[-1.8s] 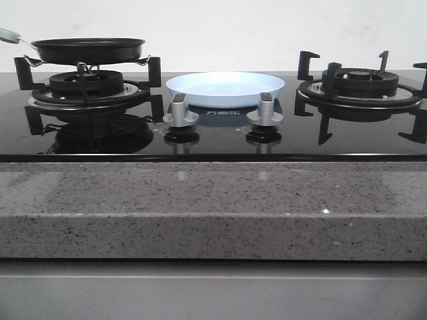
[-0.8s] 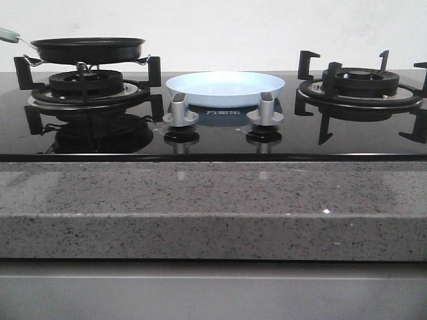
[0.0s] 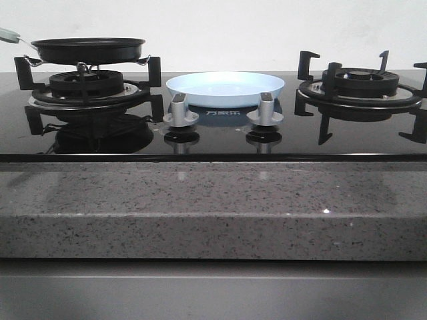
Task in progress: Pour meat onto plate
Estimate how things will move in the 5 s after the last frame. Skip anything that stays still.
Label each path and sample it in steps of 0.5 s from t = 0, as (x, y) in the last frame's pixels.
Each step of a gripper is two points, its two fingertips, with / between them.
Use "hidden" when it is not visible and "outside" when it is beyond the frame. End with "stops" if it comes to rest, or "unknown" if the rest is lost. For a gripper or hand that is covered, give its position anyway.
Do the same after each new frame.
light blue plate: (225, 89) (225, 89) (225, 89) (225, 89) (225, 89) (225, 89) (225, 89) (225, 92) (222, 68) (219, 45) (217, 101)
robot's right gripper: outside outside outside outside outside/(339, 4) (272, 56)/(295, 57) (260, 80)/(280, 80) (266, 85)/(272, 85) (269, 50)/(271, 50) (268, 14)/(270, 15) (271, 75)/(273, 76)

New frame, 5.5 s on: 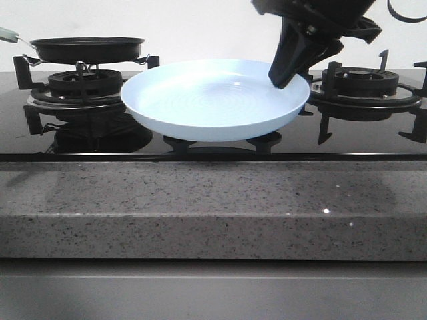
black frying pan: (84, 50) (84, 50) (84, 50) (84, 50) (85, 37) (87, 24) (128, 3) (157, 5) (177, 4) (176, 3) (174, 3)
brown meat slices: hidden hidden hidden hidden hidden (92, 21) hidden hidden (180, 12) (190, 45) (201, 79)

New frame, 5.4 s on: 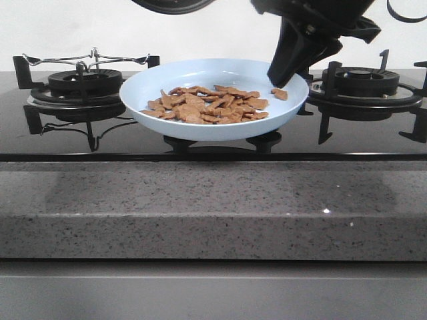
light blue plate: (214, 99) (214, 99) (214, 99) (214, 99) (214, 99) (214, 99) (214, 99) (214, 99) (214, 99) (214, 97) (219, 86)
black frying pan: (172, 2) (115, 4) (90, 17) (93, 34) (94, 43) (91, 48) stops
brown meat slices: (209, 105) (209, 105) (209, 105) (209, 105) (209, 105) (209, 105) (209, 105) (209, 105) (209, 105) (209, 104) (214, 93)
robot's right gripper: (271, 73)/(272, 74) (271, 73)/(272, 74) (271, 73)/(272, 74) (271, 73)/(272, 74) (271, 73)/(272, 74) (271, 73)/(272, 74) (271, 73)/(272, 74) (270, 73)/(272, 73) (270, 73)/(272, 73) (270, 72)/(272, 73) (276, 25)/(277, 26)

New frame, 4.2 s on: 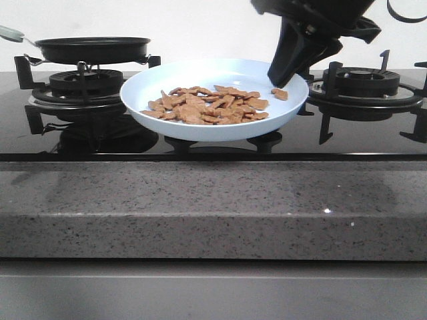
light blue plate: (214, 99) (214, 96) (222, 80) (223, 80) (219, 94) stops
brown meat slices: (209, 105) (210, 103) (217, 86) (220, 84) (218, 97) stops
robot's right gripper: (270, 73)/(272, 73) (270, 67)/(272, 67) (286, 29)/(288, 29) (266, 66)/(269, 67) (257, 47)/(279, 55) outside outside outside outside stops

